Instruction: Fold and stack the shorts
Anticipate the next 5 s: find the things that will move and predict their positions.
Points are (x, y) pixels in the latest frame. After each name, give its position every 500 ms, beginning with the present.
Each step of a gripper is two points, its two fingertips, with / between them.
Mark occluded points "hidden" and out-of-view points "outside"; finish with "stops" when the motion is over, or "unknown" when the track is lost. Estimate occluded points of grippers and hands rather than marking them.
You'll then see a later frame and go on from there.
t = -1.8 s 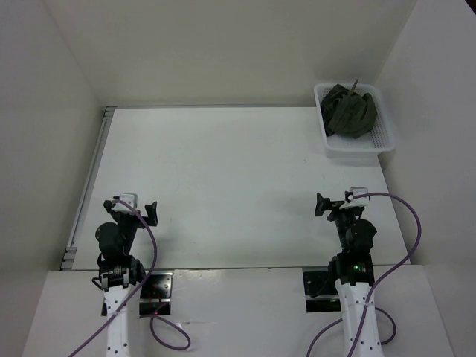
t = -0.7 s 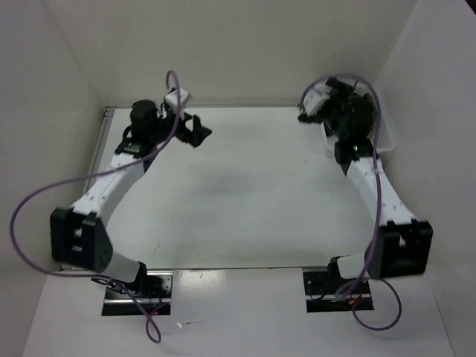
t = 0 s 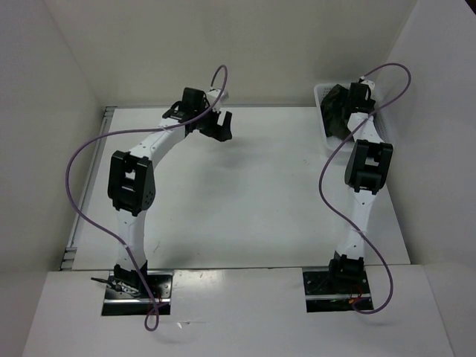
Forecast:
dark green shorts: (349, 112) (349, 112) (332, 57) (281, 76) (231, 143) (225, 159) (225, 159) (225, 159) (213, 142) (196, 142) (201, 168)
robot's left gripper: (215, 129)/(231, 137) (217, 140)/(234, 149) (190, 114)/(213, 124) (141, 119)/(170, 127) (131, 133)/(160, 139) (151, 166)/(174, 171) (161, 176)/(180, 179) (169, 172)/(178, 174) (158, 139)/(158, 139) (95, 86)/(95, 86) (153, 197)/(153, 197)
robot's right gripper: (337, 110)/(356, 117) (346, 114)/(346, 114) (360, 43)/(360, 43) outside (253, 97)/(273, 88) (206, 136)/(219, 126) (204, 142)/(218, 137) (210, 146)/(213, 145) (206, 100)/(206, 100) (227, 54)/(227, 54) (267, 203)/(267, 203)

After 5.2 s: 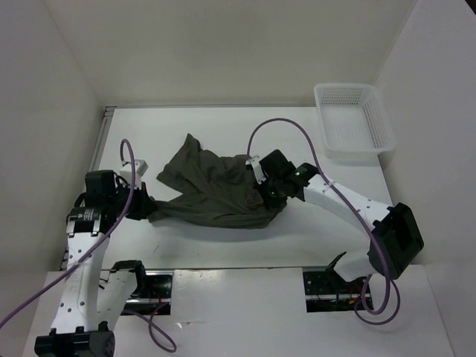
dark green shorts: (214, 189) (207, 131) (211, 107) (219, 174) (223, 195) (225, 208) stops
robot's left gripper: (156, 207)/(156, 207) (141, 87)/(141, 87) (149, 135)/(149, 135) (166, 214)/(166, 214) (158, 230)/(174, 236) (152, 213)/(170, 218) (154, 197)/(170, 201) (147, 162)/(158, 162) (157, 167)/(172, 167) (174, 178)/(174, 178) (165, 182)/(176, 180)
robot's right gripper: (267, 205)/(267, 205) (268, 73)/(268, 73) (267, 124)/(267, 124) (281, 199)/(281, 199) (284, 222)/(288, 212) (286, 212)/(292, 189) (269, 173)/(286, 161) (271, 143)/(287, 140) (266, 149)/(281, 148) (270, 159)/(278, 158) (275, 153)/(275, 153)

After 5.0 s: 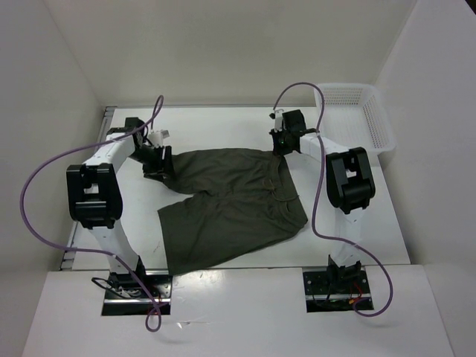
dark green shorts: (227, 208) (226, 208) (226, 204) (228, 167) (216, 150) (222, 162) (228, 160) (232, 172) (230, 173) (229, 171) (226, 164)
robot's left gripper: (164, 181)/(176, 179) (159, 154)/(173, 153) (174, 158)/(174, 158) (164, 100)/(164, 100) (172, 135)/(172, 135) (172, 174)/(172, 174) (192, 162)/(192, 162) (190, 209)/(193, 211) (188, 221)/(198, 228) (190, 221)/(190, 221) (167, 189)/(169, 189)
robot's right gripper: (275, 153)/(275, 153) (272, 153)/(272, 153) (270, 152)/(270, 152) (266, 106)/(266, 106) (269, 132)/(269, 132) (272, 140)/(272, 140) (277, 112)/(277, 112) (282, 152)/(287, 148) (285, 151)/(298, 144) (285, 162)/(294, 157) (291, 177)/(294, 174)

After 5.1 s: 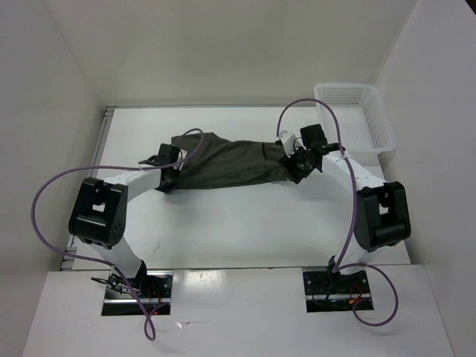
dark green shorts: (225, 162) (225, 162) (225, 162) (225, 162) (225, 162) (225, 162) (225, 161) (231, 152) (220, 155) (212, 158) (211, 158)
robot's left gripper: (165, 190)/(169, 191) (168, 189)/(175, 192) (164, 180)/(172, 183) (157, 179)/(166, 181) (166, 183)/(173, 184) (170, 184)/(177, 185) (171, 186)/(171, 186) (163, 156)/(163, 156) (163, 176)/(163, 176) (155, 181)/(164, 182) (160, 186)/(160, 186)
robot's right gripper: (289, 179)/(298, 170) (280, 183)/(288, 170) (282, 182)/(288, 172) (283, 181)/(288, 173) (284, 181)/(287, 176) (284, 181)/(286, 176) (285, 173)/(285, 173) (281, 132)/(281, 132) (272, 130)/(272, 130) (266, 140)/(266, 140) (265, 140)/(265, 140)

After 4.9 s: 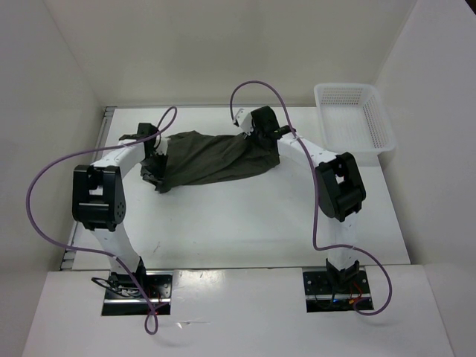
dark green shorts: (211, 158) (210, 157) (210, 156) (209, 158) (208, 166) (210, 176) (210, 177) (209, 178) (214, 182) (218, 181) (220, 177)
robot's left gripper: (157, 184)/(162, 185) (158, 174)/(158, 174) (153, 118)/(153, 118) (157, 174)/(157, 174) (162, 178)/(162, 178) (169, 214)/(173, 216) (176, 196)/(183, 198) (170, 181)/(177, 184) (169, 188)/(176, 189) (169, 179)/(176, 181) (197, 170)/(204, 174)
robot's right gripper: (265, 140)/(265, 140) (266, 136)/(266, 136) (267, 105)/(267, 105) (270, 145)/(270, 145) (271, 146)/(271, 146) (268, 157)/(275, 147) (261, 142)/(267, 131) (236, 150)/(236, 150) (253, 179)/(253, 179) (265, 193)/(265, 193) (264, 160)/(269, 156)

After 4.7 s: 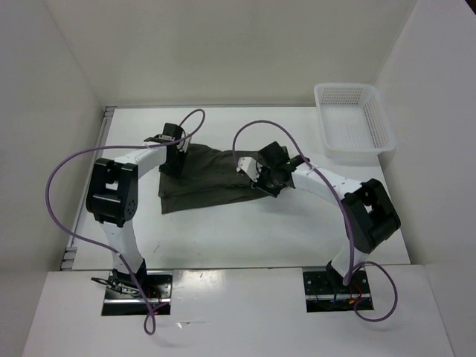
dark green shorts: (217, 178) (222, 177) (222, 177) (222, 177) (222, 177) (222, 177) (221, 177) (220, 181) (217, 187) stops
robot's left gripper: (171, 174)/(178, 176) (208, 178)/(215, 182) (214, 190)/(214, 190) (212, 178)/(212, 178) (205, 188)/(211, 192) (208, 179)/(217, 186) (211, 186)/(211, 186) (210, 179)/(210, 179) (204, 209)/(208, 214) (185, 197)/(194, 204) (168, 206)/(177, 213)
robot's right gripper: (265, 192)/(265, 192) (277, 150)/(287, 146) (277, 164)/(285, 162) (280, 162)/(280, 162) (277, 165)/(286, 162) (277, 174)/(289, 169) (278, 179)/(290, 173) (277, 179)/(290, 173) (277, 177)/(293, 171) (280, 160)/(293, 148) (270, 173)/(280, 158)

